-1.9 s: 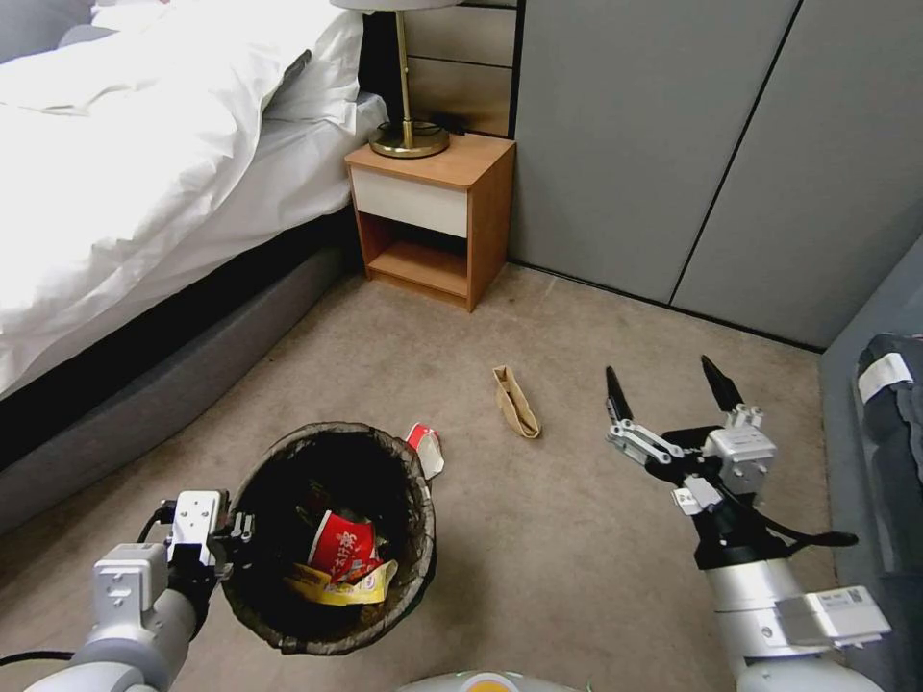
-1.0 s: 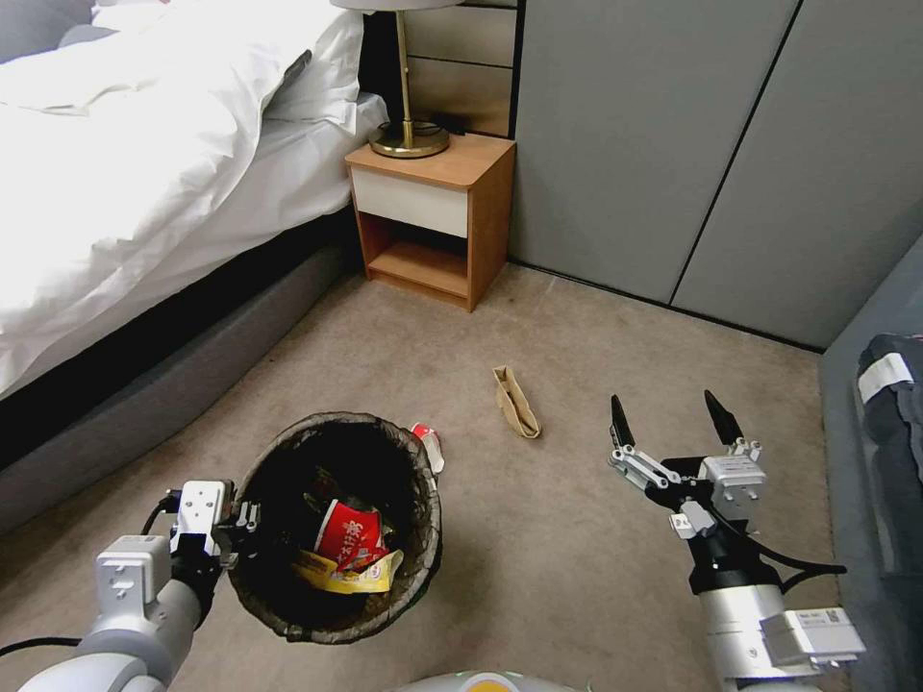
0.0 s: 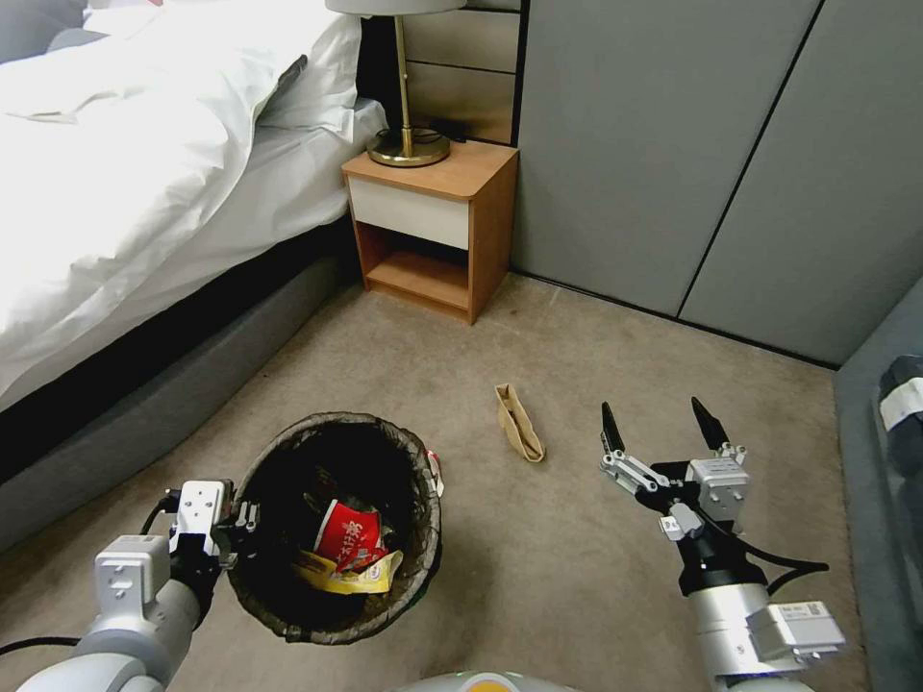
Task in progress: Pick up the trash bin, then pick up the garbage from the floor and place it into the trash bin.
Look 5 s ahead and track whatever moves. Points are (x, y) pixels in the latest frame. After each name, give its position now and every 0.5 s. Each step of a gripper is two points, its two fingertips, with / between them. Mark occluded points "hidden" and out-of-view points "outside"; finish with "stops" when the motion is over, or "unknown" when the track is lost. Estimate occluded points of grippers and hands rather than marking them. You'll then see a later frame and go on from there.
black-lined trash bin: (336, 528) (334, 528) (332, 530) (327, 534) (323, 539) (319, 542) (322, 544) stops
brown paper bag: (519, 424) (520, 437) (521, 448) (521, 448) (521, 448) (520, 447) (518, 443) (522, 438) (511, 425) (440, 404) (369, 382)
crushed red and white paper cup: (415, 477) (414, 492) (412, 503) stops
robot's left gripper: (256, 480)/(257, 480) (256, 480)/(257, 480) (253, 482)/(253, 482) (240, 494)/(241, 494) (237, 497)/(237, 497) (237, 497)/(238, 497) (239, 499)/(240, 499) stops
robot's right gripper: (693, 402)/(606, 407) (686, 406)/(601, 411) (661, 409)/(584, 414) (576, 415)/(519, 425) (537, 419)/(489, 427) (539, 435)/(494, 441) (536, 452)/(500, 456) (528, 451)/(517, 453) (533, 421)/(532, 421) (487, 338)/(487, 338) (387, 381)/(387, 382)

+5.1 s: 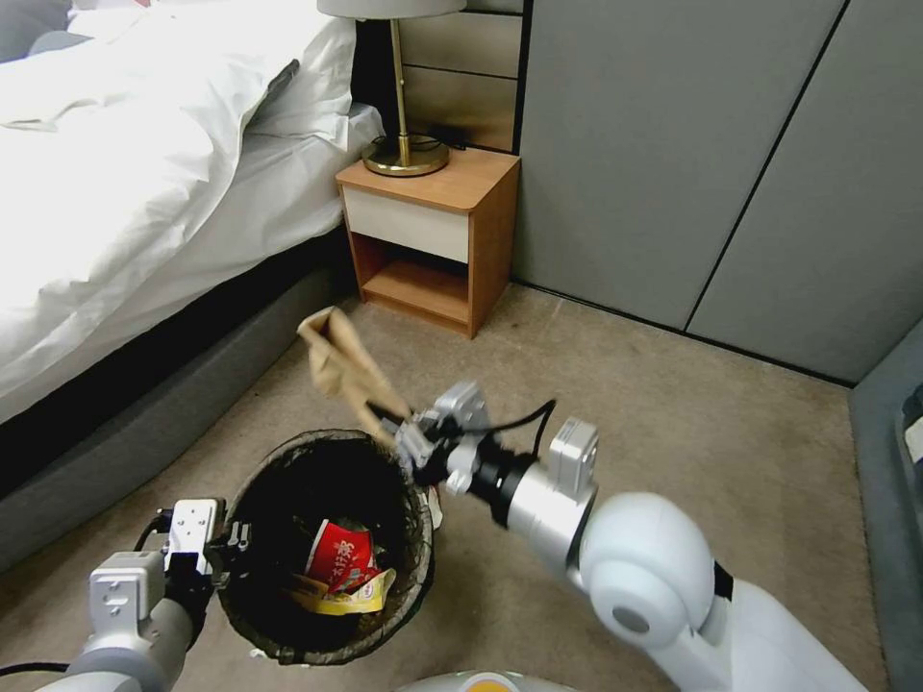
black-lined trash bin: (326, 546) (326, 548) (326, 546) (326, 546) (328, 542) (329, 539) (330, 534) stops
brown paper bag: (355, 378) (320, 462) (328, 501) (346, 553) (346, 549) (346, 545) (346, 541) stops
crushed red and white paper cup: (412, 503) hidden (412, 503) hidden hidden hidden (412, 503) (425, 503) (446, 503) (469, 504) (499, 507)
robot's right gripper: (374, 403)/(373, 403) (339, 492)/(339, 492) (345, 495)/(314, 524) (395, 427)/(327, 484) (501, 338)/(428, 382) (621, 354)/(548, 371) (687, 400)/(608, 409) (702, 417)/(620, 422) (703, 421)/(622, 426) (694, 425)/(614, 430) (684, 434)/(606, 437)

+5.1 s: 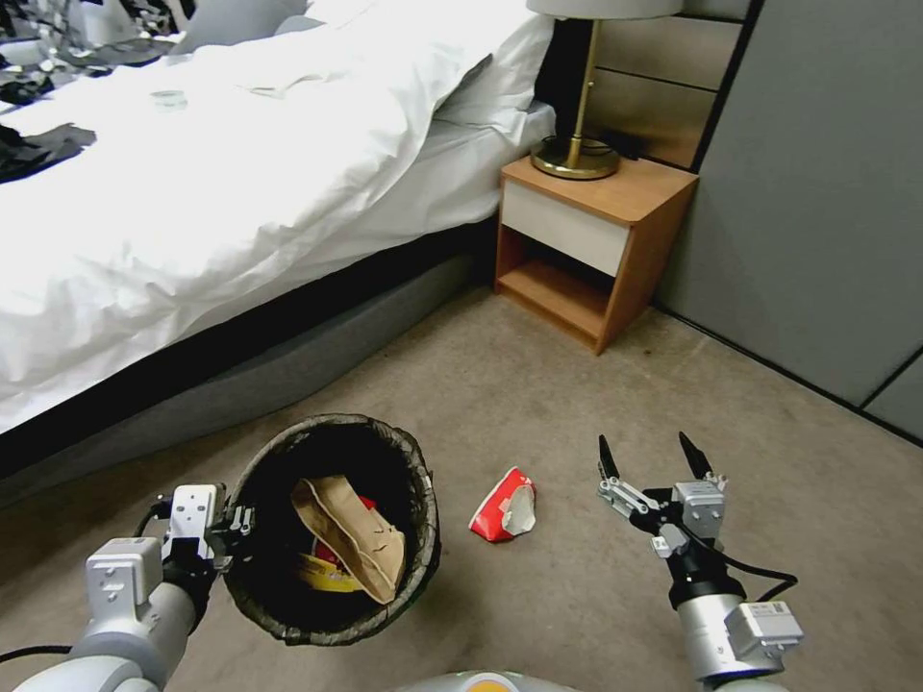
crushed red and white paper cup: (505, 507) (515, 507) (515, 507) (515, 507) (515, 507) (515, 507) (513, 507) (512, 509) (528, 470) (492, 380) (402, 397)
robot's right gripper: (682, 435)/(604, 439) (633, 454)/(566, 451) (573, 471)/(517, 463) (554, 486)/(503, 475) (545, 479)/(499, 465) (546, 497)/(499, 481) (538, 505)/(510, 494) (529, 503)/(527, 502) (541, 452)/(540, 452) (506, 348)/(505, 348) (401, 362)/(400, 362)

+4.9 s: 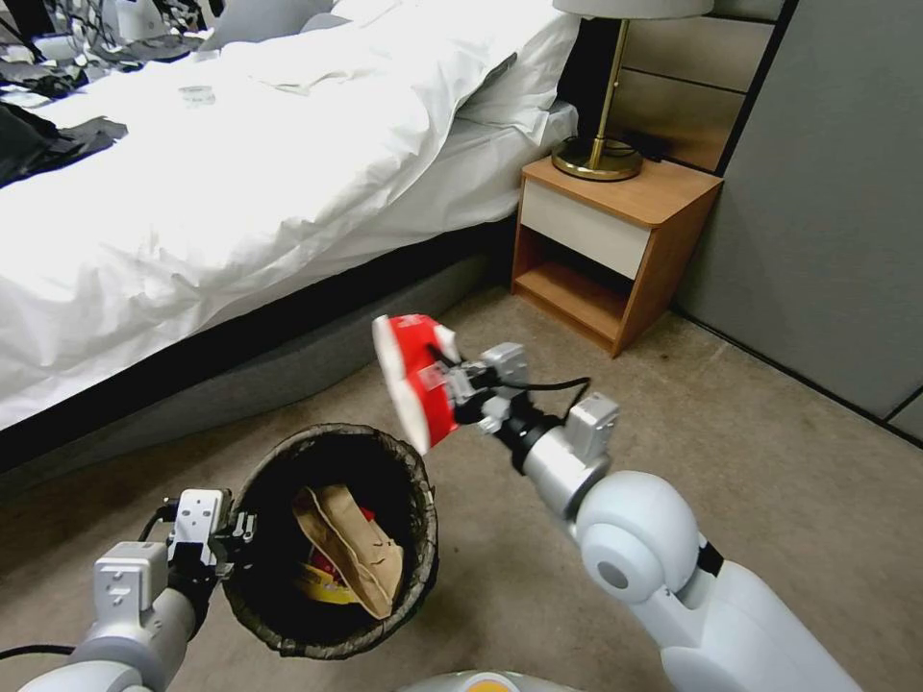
crushed red and white paper cup: (420, 379) (330, 470) (319, 524) (308, 558) (297, 560) (297, 557) (293, 561) (291, 568) stops
crumpled white tissue: hidden hidden hidden hidden hidden hidden hidden hidden (435, 538) (469, 535) (501, 537)
robot's right gripper: (429, 348)/(429, 348) (348, 421)/(347, 421) (332, 475)/(323, 484) (349, 460)/(304, 495) (415, 386)/(346, 429) (581, 336)/(508, 361) (678, 384)/(600, 399) (714, 418)/(633, 427) (708, 422)/(628, 430) (701, 426)/(623, 434) (694, 429)/(617, 437)

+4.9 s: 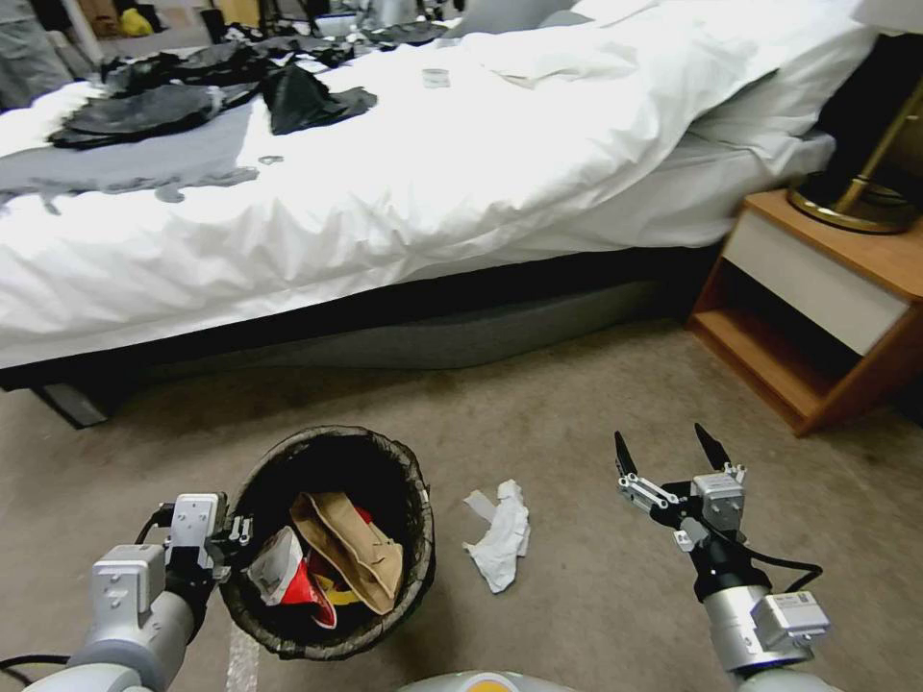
crumpled white tissue: (499, 536) (510, 537) (521, 538) (529, 539) (529, 539) (529, 539) (528, 538) (528, 536) (526, 536) (526, 472) (484, 422)
robot's right gripper: (696, 428)/(618, 436) (673, 443)/(601, 450) (598, 494)/(539, 496) (558, 523)/(504, 524) (556, 537)/(505, 537) (555, 532)/(505, 531) (555, 531)/(513, 530) (543, 530)/(526, 530) (535, 531)/(535, 531) (544, 471)/(544, 471) (517, 372)/(517, 372)

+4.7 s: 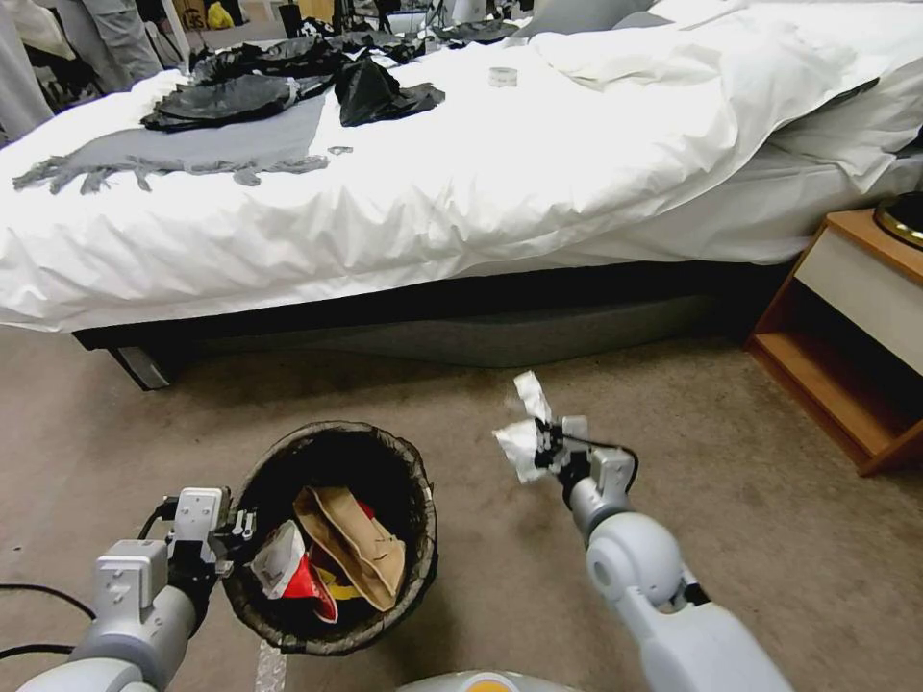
crumpled white tissue: (526, 430) (455, 418) (385, 425) (344, 498) (350, 524) (364, 518) stops
robot's right gripper: (540, 428)/(540, 428) (481, 358)/(480, 358) (379, 403)/(379, 403) (338, 480)/(338, 480) (354, 498)/(346, 508) (382, 473)/(343, 515) (397, 418)/(335, 473) (519, 332)/(451, 366) (678, 382)/(599, 394) (723, 419)/(637, 424) (729, 419)/(643, 423)

